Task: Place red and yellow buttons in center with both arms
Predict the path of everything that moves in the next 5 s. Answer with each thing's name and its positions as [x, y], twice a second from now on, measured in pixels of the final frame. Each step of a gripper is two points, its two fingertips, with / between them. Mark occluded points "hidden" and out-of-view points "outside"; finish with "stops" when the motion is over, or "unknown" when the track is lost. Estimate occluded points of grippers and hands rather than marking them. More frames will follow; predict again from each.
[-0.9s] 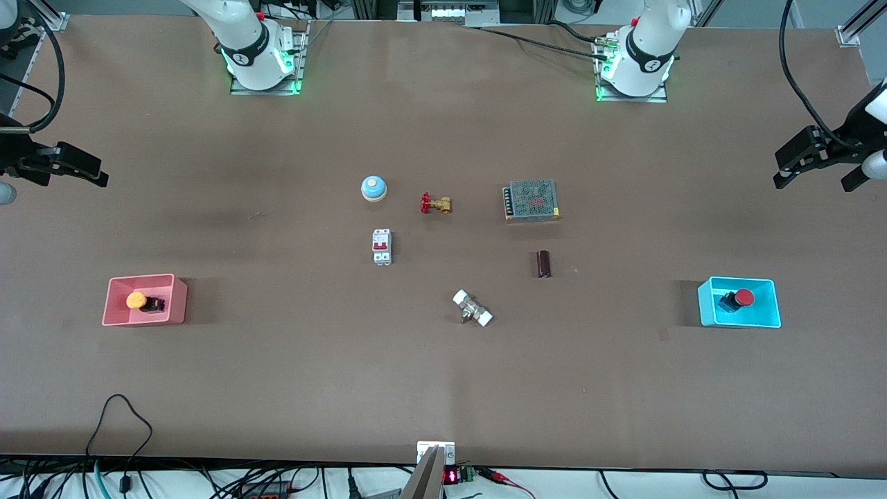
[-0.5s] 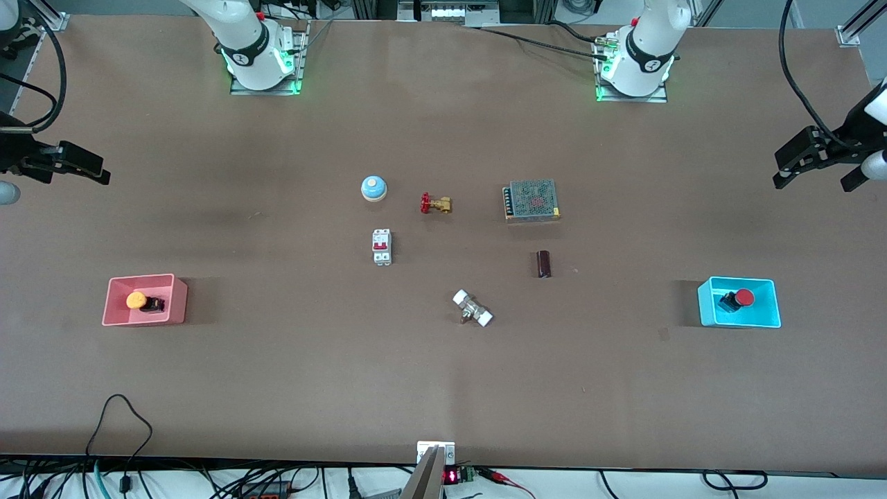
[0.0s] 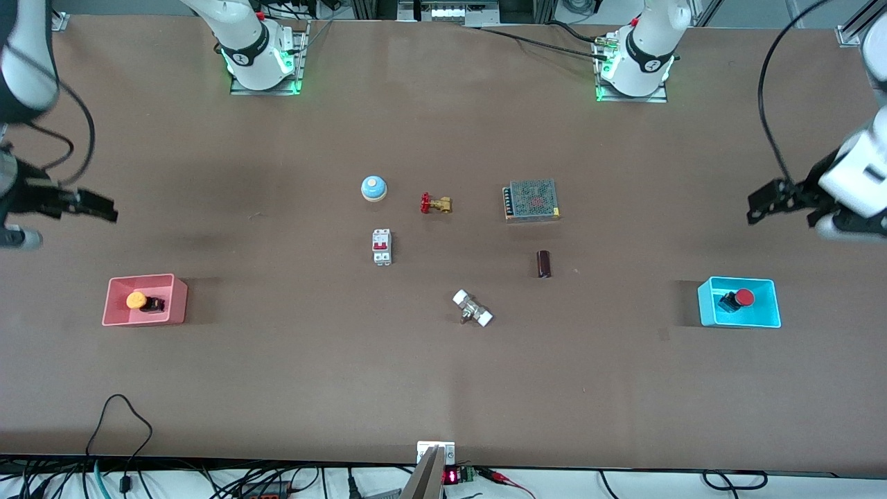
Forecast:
yellow push button: [144, 301] [144, 301] [144, 301] [144, 301] [144, 301] [144, 301] [144, 301] [136, 305] [128, 308] [169, 304] [225, 297]
red push button: [737, 299] [737, 299] [737, 299] [737, 299] [737, 299] [737, 299] [747, 308] [699, 302] [651, 295] [637, 295] [632, 296]
robot's left gripper: [750, 221]/[806, 224] [760, 264]/[808, 267] [744, 283]/[785, 287] [731, 293]/[769, 296] [731, 294]/[760, 297] [734, 296]/[750, 297] [742, 304]/[761, 306] [735, 291]/[755, 292] [647, 288]/[665, 288] [624, 295]/[641, 295] [619, 297]/[645, 296]
robot's right gripper: [62, 216]/[112, 219] [89, 269]/[134, 272] [96, 287]/[139, 290] [110, 299]/[151, 298] [118, 299]/[158, 296] [122, 302]/[161, 299] [124, 302]/[160, 300] [133, 303]/[154, 301] [128, 308]/[146, 307] [99, 300]/[119, 297] [203, 303]/[222, 301]

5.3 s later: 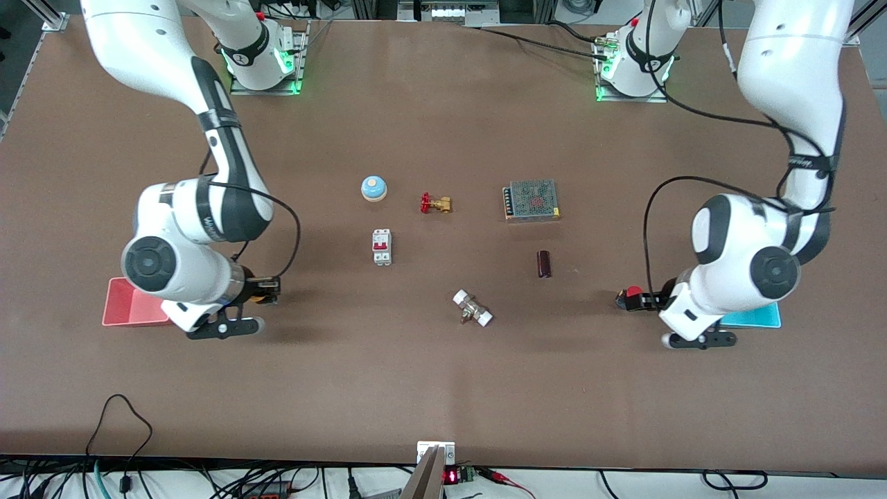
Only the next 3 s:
yellow push button: [259, 292] [294, 287] [308, 286] stops
robot's left gripper: [628, 306]/[666, 305] [684, 294]/[728, 291] [729, 252]/[779, 253] [750, 219]/[805, 221] [764, 202]/[821, 204] [782, 189]/[841, 190] [773, 183]/[833, 186]
robot's right gripper: [251, 294]/[269, 293] [299, 282]/[315, 282] [303, 288]/[319, 287] [291, 291]/[328, 290] [242, 283]/[285, 284] [177, 265]/[223, 271] [62, 233]/[114, 236]

